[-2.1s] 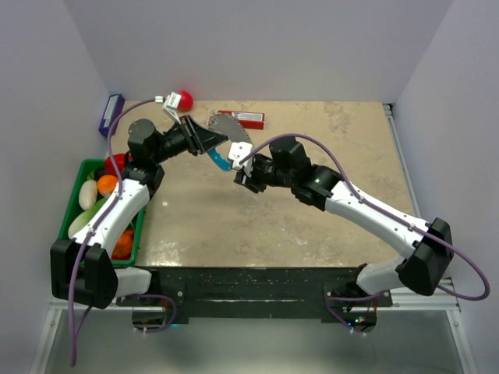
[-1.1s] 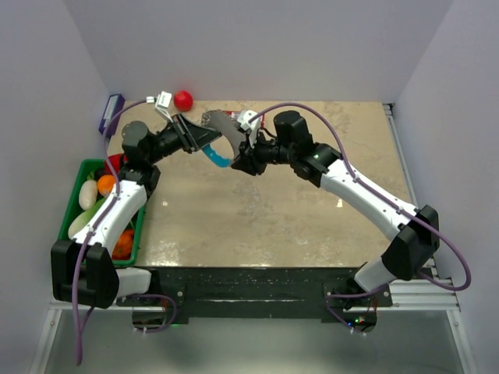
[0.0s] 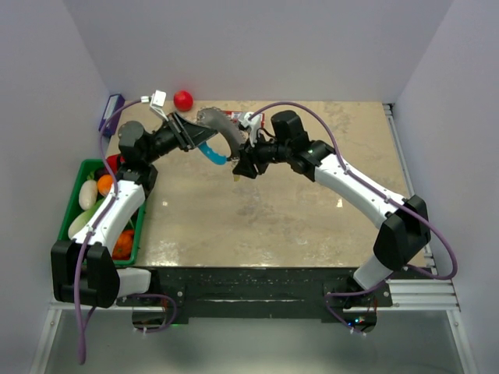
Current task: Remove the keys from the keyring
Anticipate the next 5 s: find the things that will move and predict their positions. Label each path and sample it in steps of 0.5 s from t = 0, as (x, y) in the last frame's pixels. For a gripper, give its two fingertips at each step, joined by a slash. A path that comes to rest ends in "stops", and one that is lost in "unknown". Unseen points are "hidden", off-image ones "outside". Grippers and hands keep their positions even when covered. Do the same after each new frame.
small key with yellow head: (236, 175) (238, 176) hidden (223, 166) hidden hidden hidden (225, 168) stops
robot's right gripper: (234, 171)/(239, 163) (232, 168)/(237, 161) (230, 165)/(234, 159) (230, 164)/(234, 158) (223, 171)/(227, 163) (222, 171)/(226, 165) (226, 168)/(230, 161) (224, 164)/(229, 156) (224, 163)/(227, 158) stops

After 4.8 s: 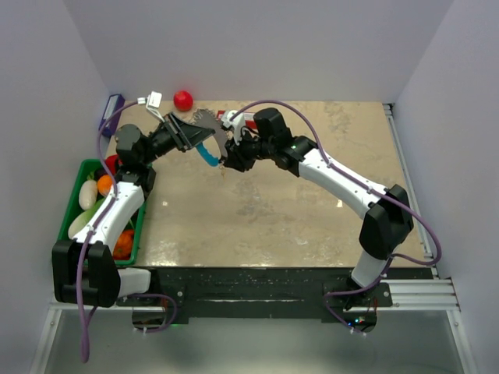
large metal keyring with blue handle: (211, 137) (211, 138) (212, 138) (214, 139) (212, 140) (212, 141) (223, 144) (235, 147) (235, 156) (232, 161) (235, 158)
small key with yellow head: (223, 171) (226, 171) (226, 174) (228, 175) (225, 175) (226, 172) (227, 162) (224, 152) (234, 152) stops
robot's left gripper: (212, 130)/(213, 129) (212, 131)/(213, 130) (211, 130)/(212, 130) (210, 130)/(212, 129) (208, 134)/(212, 133) (206, 135)/(213, 134) (208, 137)/(214, 138) (212, 141)/(215, 145) (208, 124)/(216, 135) (219, 121)/(227, 133) (219, 124)/(227, 135)
robot's right gripper: (225, 164)/(227, 159) (225, 163)/(225, 163) (228, 165)/(228, 165) (231, 163)/(231, 163) (232, 160)/(232, 160) (231, 154)/(231, 154) (231, 144)/(231, 144) (232, 134)/(232, 134) (234, 132)/(234, 132) stops

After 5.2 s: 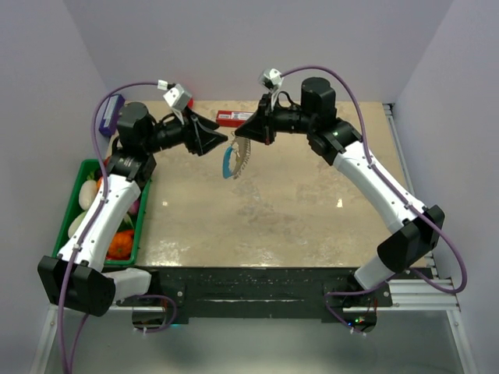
large metal keyring with blue handle: (237, 157) (237, 160) hidden hidden (246, 185) (258, 196) stops
small key with yellow head: (235, 152) (244, 153) hidden hidden hidden (292, 182) hidden hidden hidden hidden hidden
robot's left gripper: (219, 125)/(227, 136) (238, 128)/(248, 153) (237, 128)/(245, 154) (237, 127)/(240, 152) (245, 138)/(245, 162) (245, 148)/(246, 172) (269, 162)/(268, 187) (291, 172)/(289, 194) (289, 178)/(288, 193) (286, 180)/(285, 193) (285, 182)/(284, 194)
robot's right gripper: (236, 131)/(236, 131) (239, 127)/(239, 127) (240, 122)/(240, 122) (242, 124)/(242, 124) (244, 123)/(244, 123) (255, 119)/(255, 119) (304, 129)/(309, 126) (343, 137)/(349, 135) stops

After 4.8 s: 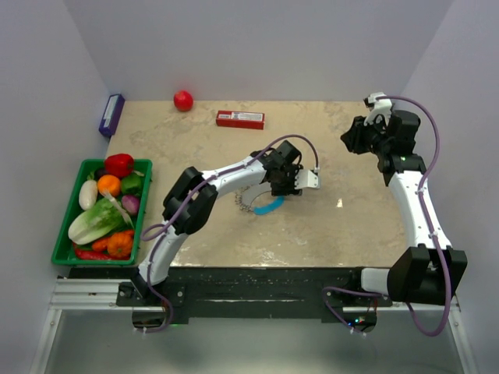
robot's left gripper: (285, 181)/(284, 194) (285, 186)/(285, 190) (283, 187)/(283, 187) (287, 177)/(288, 186) (283, 177)/(284, 185) (282, 183)/(285, 190) (281, 188)/(285, 194) (281, 186)/(286, 192) (282, 187)/(286, 193) (282, 189)/(286, 195) (282, 191)/(284, 194)
robot's right gripper: (342, 137)/(347, 135) (340, 137)/(346, 135) (336, 139)/(346, 136) (333, 140)/(345, 136) stops

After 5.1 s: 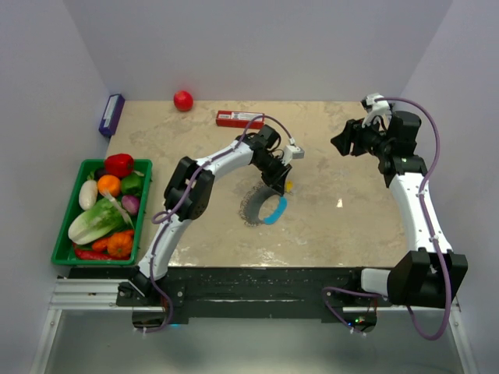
large metal keyring with blue handle: (264, 204) (264, 206) (263, 210) (284, 209) (273, 212) (272, 211) (282, 209) (279, 207) (276, 206) (277, 204) (277, 200)
small key with yellow head: (289, 187) (288, 187) (287, 197) (284, 202) (278, 202) (278, 200) (279, 197) (283, 193) (288, 187) (292, 184) (292, 184)
robot's left gripper: (283, 192)/(284, 194) (283, 193)/(283, 193) (284, 196)/(284, 196) (284, 194)/(284, 194) (281, 190)/(281, 190) (280, 187)/(280, 187) stops
robot's right gripper: (332, 140)/(345, 136) (332, 140)/(344, 135) (324, 151)/(337, 140) (322, 173)/(331, 146) (306, 208)/(306, 180) (290, 200)/(289, 182) (279, 201)/(279, 188) (278, 194)/(278, 193) (285, 188)/(285, 188) (290, 182)/(290, 182) (291, 181)/(291, 181)

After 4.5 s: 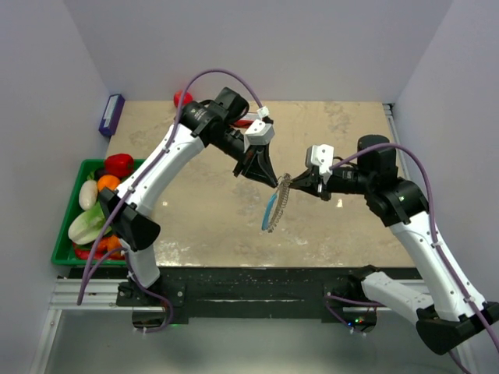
small key with yellow head: (292, 184) (292, 184) (293, 185) (293, 188) (290, 190) (287, 192) (285, 194) (290, 194) (293, 191) (294, 187) (294, 184)
robot's right gripper: (290, 182)/(290, 182) (291, 181)/(291, 181) (294, 184)/(294, 184) (293, 188)/(293, 187) (290, 191)/(291, 191) (285, 192)/(285, 192) (283, 195)/(283, 195) (290, 195)/(290, 195) (292, 190)/(292, 189) (292, 185)/(292, 185) (292, 184)/(292, 183)

